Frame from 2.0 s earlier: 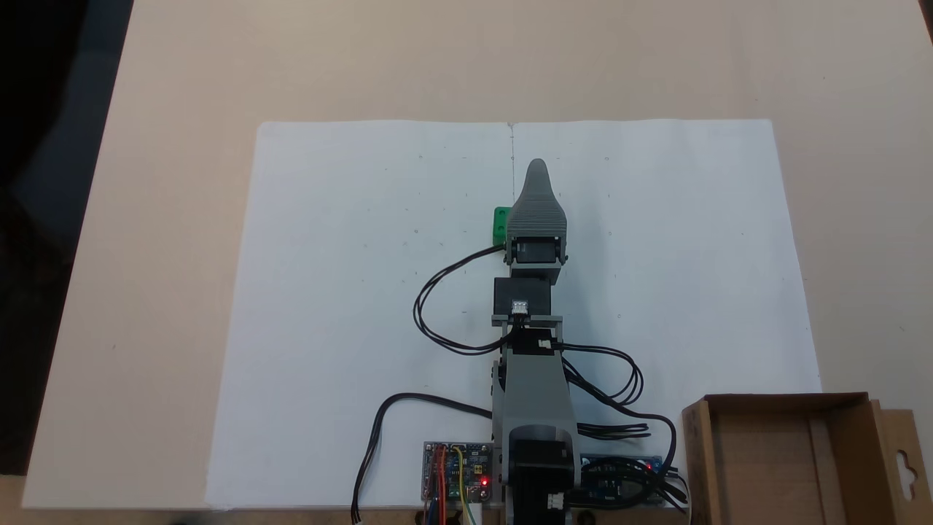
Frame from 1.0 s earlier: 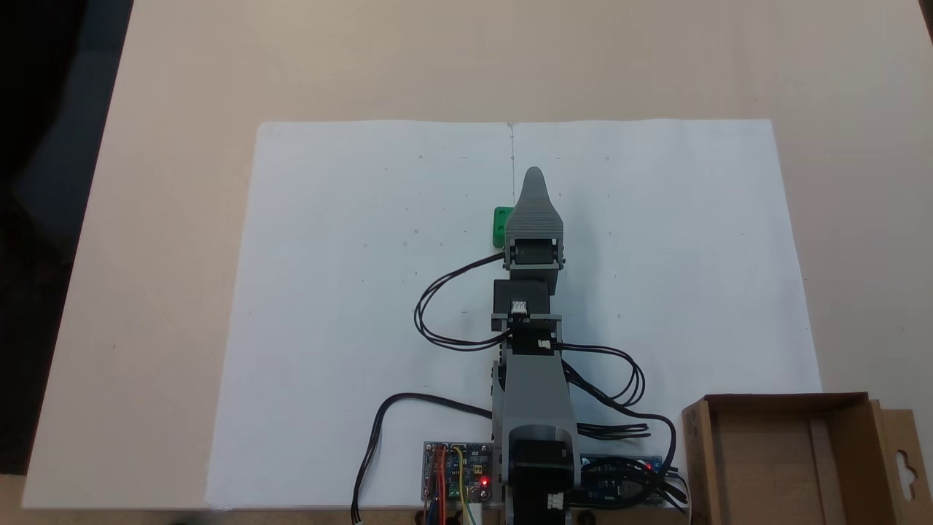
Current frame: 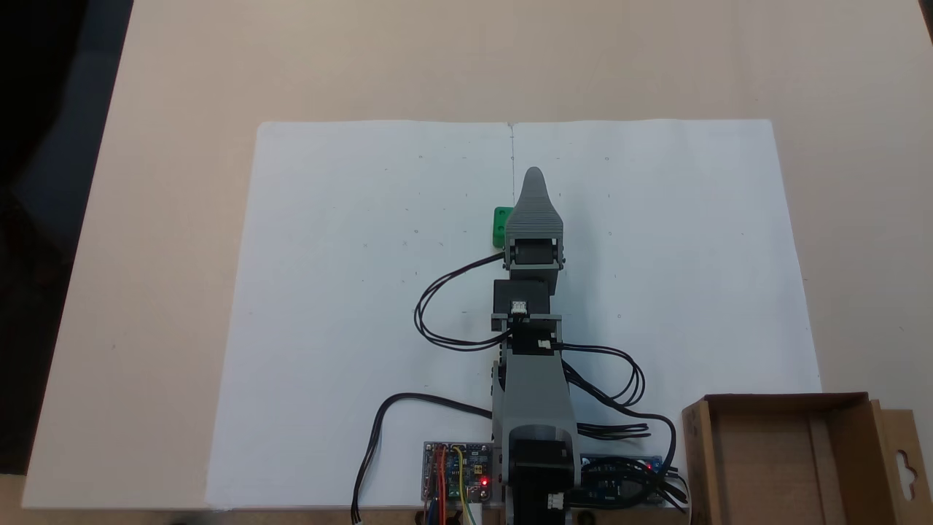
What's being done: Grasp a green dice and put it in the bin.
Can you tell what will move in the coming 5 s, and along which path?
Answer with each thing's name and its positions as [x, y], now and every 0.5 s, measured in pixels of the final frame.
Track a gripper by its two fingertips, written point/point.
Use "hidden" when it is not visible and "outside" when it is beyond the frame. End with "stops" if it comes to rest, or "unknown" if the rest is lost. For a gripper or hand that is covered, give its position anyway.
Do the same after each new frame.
gripper: [534, 168]/[530, 191] [545, 147]/[540, 178] [546, 131]/[540, 178] [535, 184]/[524, 236] [525, 193]/[515, 245] [521, 170]/[511, 221] [515, 162]/[507, 211] [502, 170]/[494, 216] [501, 166]/[491, 211] [501, 176]/[492, 220] [500, 180]/[491, 223]

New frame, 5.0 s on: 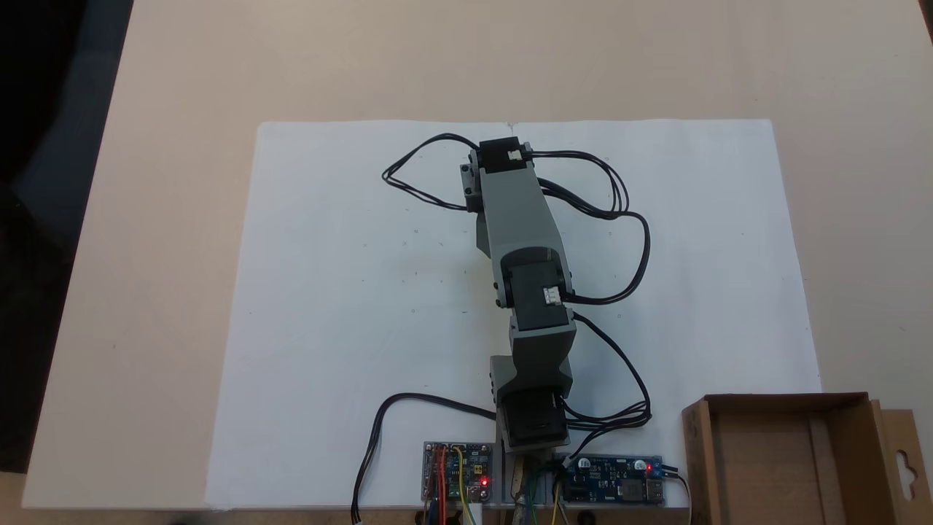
gripper: [500, 180]/[491, 223] [499, 186]/[492, 230] [490, 181]/[486, 225] [491, 174]/[487, 219] [496, 180]/[493, 224] [508, 184]/[504, 226] [505, 193]/[503, 228] [504, 203]/[503, 226] [521, 176]/[517, 200] [626, 113]/[613, 138] [852, 221]/[822, 236]

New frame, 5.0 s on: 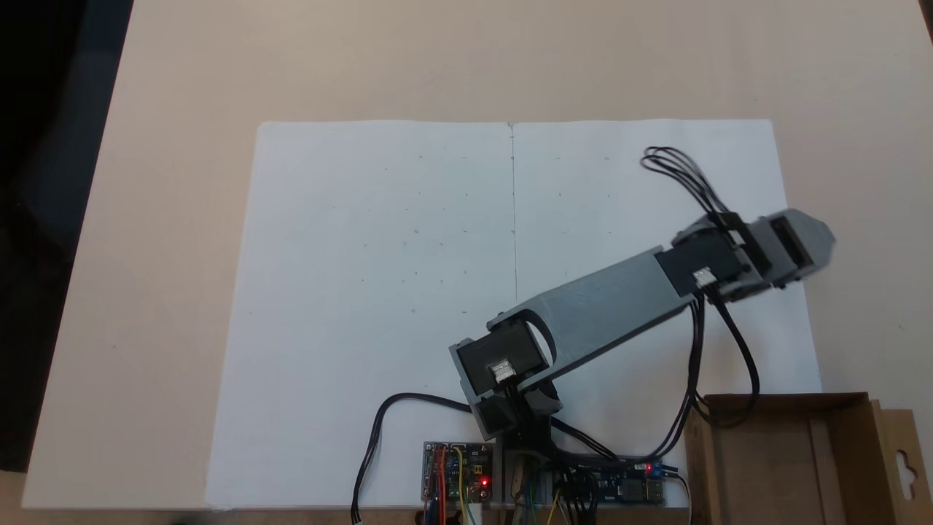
gripper: [852, 221]/[822, 236] outside [866, 453]/[827, 450] [874, 460]/[817, 454] [902, 458]/[835, 453] [922, 281]/[850, 299] [787, 86]/[740, 136] [581, 120]/[565, 170] [531, 158]/[524, 203] [529, 191]/[522, 229] [532, 176]/[524, 207]

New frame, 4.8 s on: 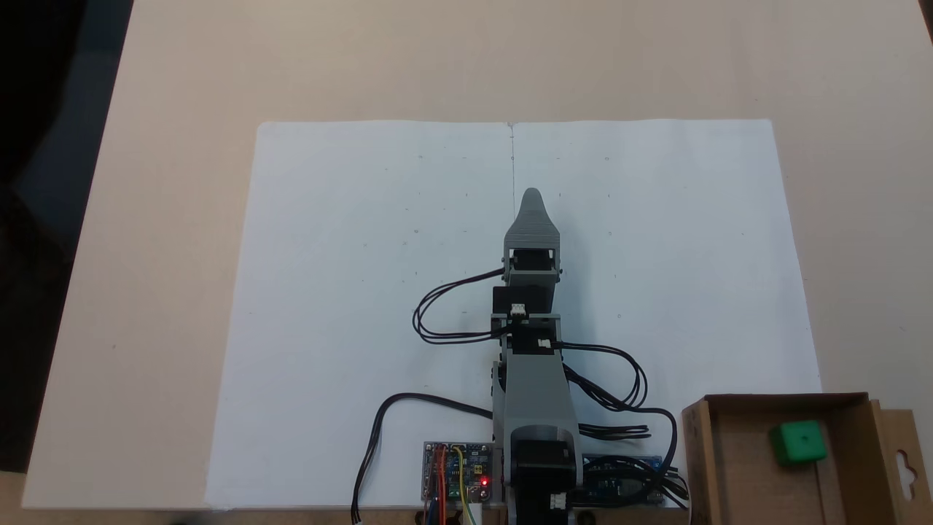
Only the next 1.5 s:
gripper: [531, 183]/[523, 216] [535, 167]/[526, 193] [540, 164]/[531, 181] [540, 164]/[531, 181]

